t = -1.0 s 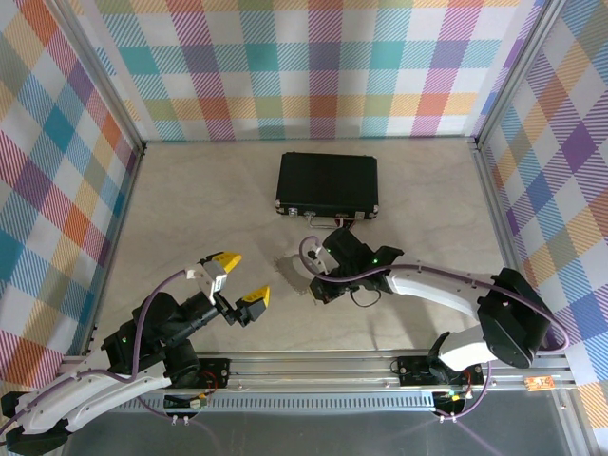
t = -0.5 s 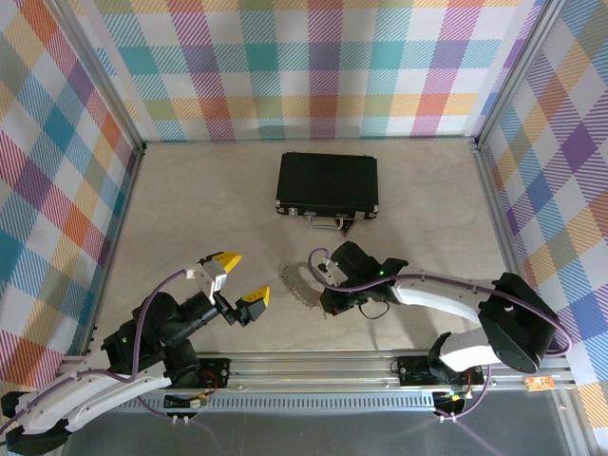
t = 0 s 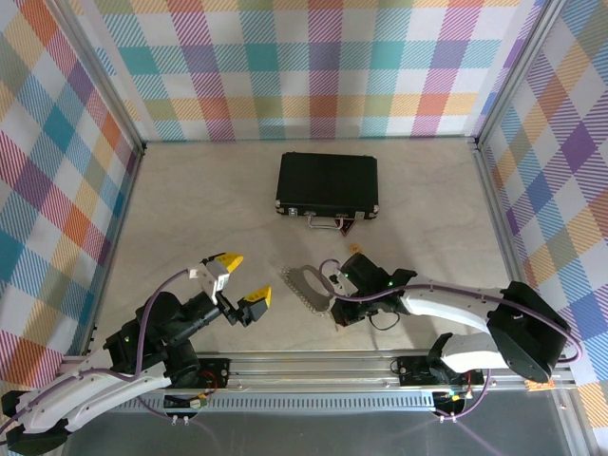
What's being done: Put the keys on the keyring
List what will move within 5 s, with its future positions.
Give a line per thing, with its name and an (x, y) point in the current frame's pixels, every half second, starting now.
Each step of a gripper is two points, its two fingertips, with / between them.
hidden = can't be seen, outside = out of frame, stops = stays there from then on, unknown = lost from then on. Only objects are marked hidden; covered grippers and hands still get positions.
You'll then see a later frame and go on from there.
robot's left gripper: (244, 258)/(270, 286) (246, 258)/(272, 285) (247, 258)/(273, 285) (245, 256)/(272, 283) (230, 249)/(262, 269) (192, 252)/(232, 255) (179, 258)/(218, 256) (175, 253)/(212, 248) (178, 247)/(213, 241) (186, 233)/(221, 228) (191, 231)/(225, 228)
robot's right gripper: (334, 318)/(335, 318) (339, 322)/(339, 322) (340, 321)/(342, 320) (345, 315)/(356, 311) (347, 280)/(376, 266) (384, 252)/(421, 248) (395, 251)/(432, 247) (399, 254)/(434, 249) (392, 237)/(426, 231) (397, 224)/(431, 220) (406, 219)/(439, 221)

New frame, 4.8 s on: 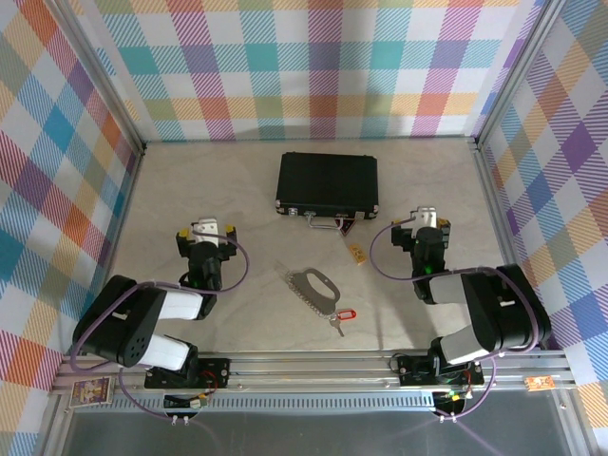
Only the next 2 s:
robot's right gripper: (402, 221)/(436, 221) (410, 209)/(443, 211) (407, 211)/(440, 213) (404, 219)/(436, 220) (404, 218)/(435, 219)

